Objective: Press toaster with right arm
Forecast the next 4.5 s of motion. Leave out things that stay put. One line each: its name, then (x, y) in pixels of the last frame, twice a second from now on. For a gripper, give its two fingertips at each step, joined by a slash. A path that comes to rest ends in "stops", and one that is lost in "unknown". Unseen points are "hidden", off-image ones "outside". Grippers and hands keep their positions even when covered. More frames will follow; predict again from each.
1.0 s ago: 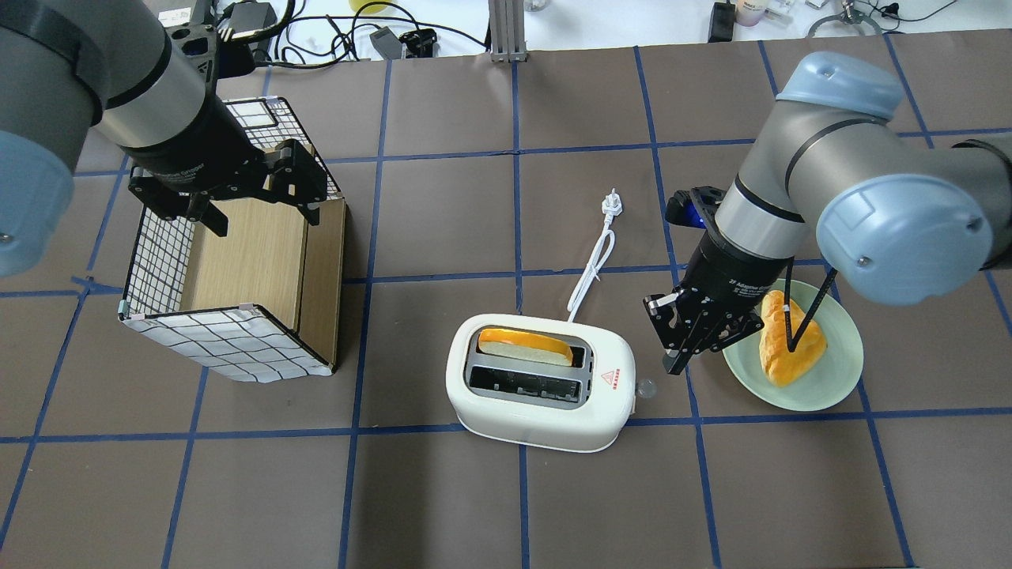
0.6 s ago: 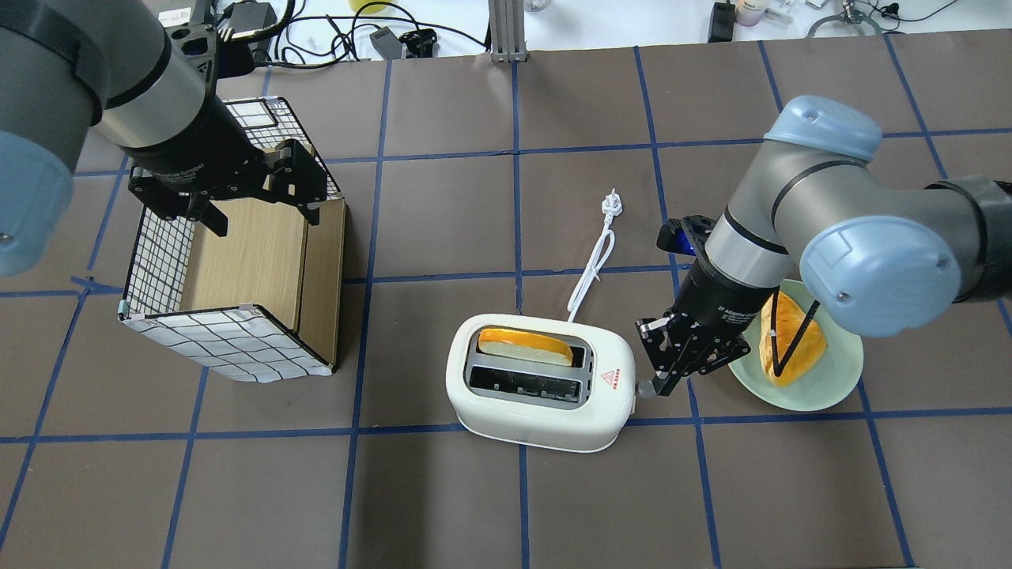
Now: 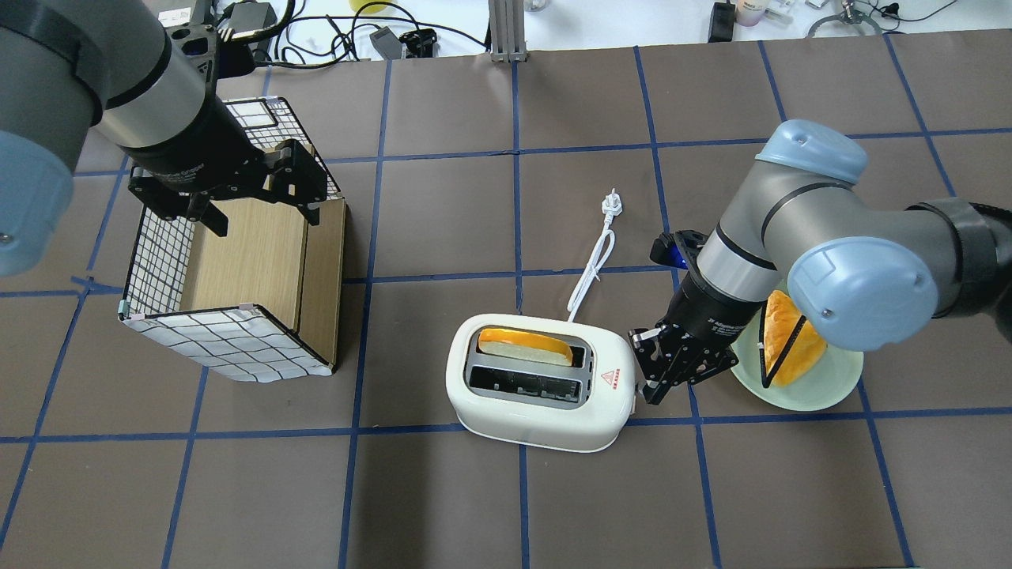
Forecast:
robot's right gripper: (650, 397)/(651, 397) (648, 396)/(648, 396) (646, 394)/(647, 394) (646, 393)/(646, 393) (645, 396)/(645, 396) (649, 384)/(650, 384) (668, 331)/(703, 331) (711, 253)/(793, 246) (745, 226)/(837, 215) (748, 218)/(841, 206)

